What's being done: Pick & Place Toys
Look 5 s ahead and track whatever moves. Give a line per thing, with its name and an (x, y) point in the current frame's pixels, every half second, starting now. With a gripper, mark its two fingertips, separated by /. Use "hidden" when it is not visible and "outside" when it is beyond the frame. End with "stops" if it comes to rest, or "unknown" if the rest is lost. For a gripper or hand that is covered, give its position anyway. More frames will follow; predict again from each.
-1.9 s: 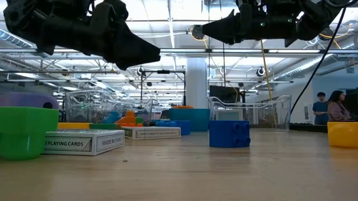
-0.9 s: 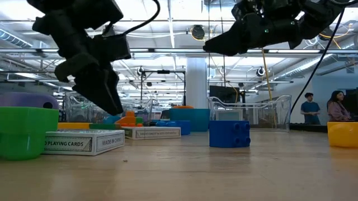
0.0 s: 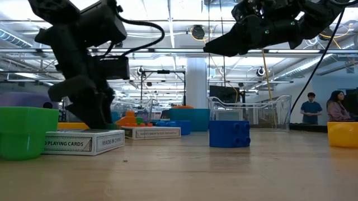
dark green block: (105, 129) (110, 96) (124, 39) (139, 18) (152, 29) (165, 40) (171, 46) (172, 47) (173, 48) (175, 47) (173, 53)
robot's left gripper: (107, 135)/(100, 139) (115, 117)/(112, 118) (136, 26)/(133, 20) (164, 24)/(163, 22) (172, 30)/(172, 32) (175, 46)/(176, 51) (175, 47)/(176, 52) (177, 47)/(178, 51) (179, 42)/(180, 47) (181, 24)/(182, 27) (169, 10)/(171, 7)
robot's right gripper: (206, 46)/(204, 50) (206, 46)/(204, 49) (206, 32)/(203, 40) (200, 27)/(197, 39) (192, 41)/(189, 55) (179, 43)/(176, 57) (177, 36)/(173, 51) (174, 45)/(172, 56) (174, 49)/(174, 55) (177, 45)/(176, 51) (172, 54)/(172, 57)

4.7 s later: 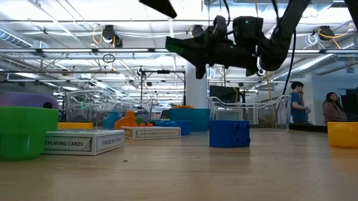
dark green block: (176, 45) (171, 58) (172, 47) (171, 40) (170, 35) (170, 29) (160, 34) (144, 45) (125, 44) (110, 57) (105, 86)
robot's left gripper: (176, 17)/(176, 18) (166, 16)/(170, 12) (169, 25)/(170, 11) (171, 48)/(171, 35) (166, 44)/(163, 27) (166, 36)/(164, 24) (158, 39)/(155, 28) (139, 54)/(137, 45) (123, 40)/(122, 34) (105, 64)/(105, 61) (103, 88)/(106, 88)
robot's right gripper: (176, 44)/(175, 50) (171, 59)/(171, 60) (172, 49)/(173, 45) (171, 41)/(172, 36) (171, 34)/(171, 29) (171, 30)/(172, 25) (171, 35)/(173, 26) (187, 29)/(187, 21) (193, 34)/(194, 29) stops

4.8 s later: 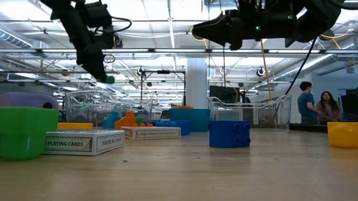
dark green block: (106, 79) (102, 95) (103, 104) (100, 111) (99, 115) (99, 124) stops
robot's left gripper: (103, 82)/(106, 81) (102, 97)/(105, 97) (99, 106)/(103, 106) (95, 111)/(100, 111) (95, 111)/(99, 112) (95, 111)/(99, 112) (101, 103)/(105, 103) (106, 88)/(109, 88) (111, 44)/(112, 41) (116, 31)/(115, 25) (128, 16)/(126, 10)

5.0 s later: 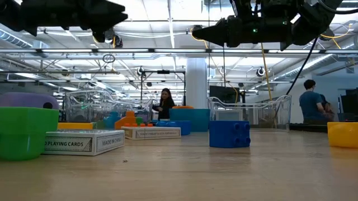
robot's left gripper: (128, 16)/(126, 10) (136, 46)/(137, 43) (153, 25)/(154, 23) (155, 28)/(155, 24) (156, 31)/(157, 28) (156, 35)/(157, 32) (150, 50)/(151, 47) (123, 68)/(120, 68) (74, 64)/(71, 61) (63, 59)/(64, 57) (47, 79)/(46, 78)

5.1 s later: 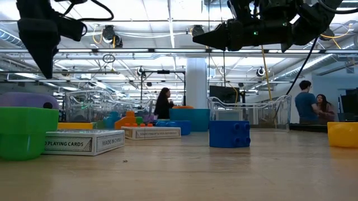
large purple die: (28, 116) (28, 116) (28, 116) (28, 116) (28, 116) (28, 116) (28, 116) (28, 116) (28, 116) (29, 116) (53, 117)
yellow block: (73, 130) (73, 130) (73, 130) (73, 130) (73, 130) (73, 130) (73, 130) (73, 130) (73, 130) (73, 130) (80, 130)
robot's left gripper: (48, 79)/(47, 78) (42, 79)/(43, 75) (32, 80)/(40, 75) (28, 85)/(34, 85) (27, 91)/(34, 91) (25, 101)/(34, 98) (25, 102)/(36, 99) (22, 103)/(37, 102) (24, 104)/(36, 104) (31, 98)/(40, 97) (34, 92)/(46, 91)

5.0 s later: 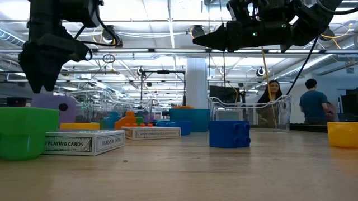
large purple die: (53, 117) (53, 117) (57, 116) (56, 116) (54, 113) (56, 112) (67, 107) (71, 107) (91, 97) (139, 75) (174, 74)
yellow block: (80, 130) (80, 130) (80, 130) (80, 130) (81, 130) (82, 130) (84, 130) (85, 130) (86, 130) stops
robot's left gripper: (34, 92)/(46, 91) (44, 94)/(52, 95) (54, 99)/(59, 97) (52, 101)/(58, 97) (53, 108)/(57, 103) (55, 107)/(56, 104) (66, 94)/(67, 89) (69, 93)/(69, 90) (83, 86)/(83, 81) (135, 60)/(135, 57) (172, 64)/(172, 62)
robot's right gripper: (193, 41)/(194, 42) (193, 41)/(194, 42) (193, 41)/(194, 42) (193, 41)/(194, 42) (193, 41)/(194, 42) (193, 41)/(194, 42) (193, 41)/(194, 42) (193, 41)/(194, 42) (193, 40)/(194, 40) (200, 43)/(202, 43) (221, 75)/(221, 75)

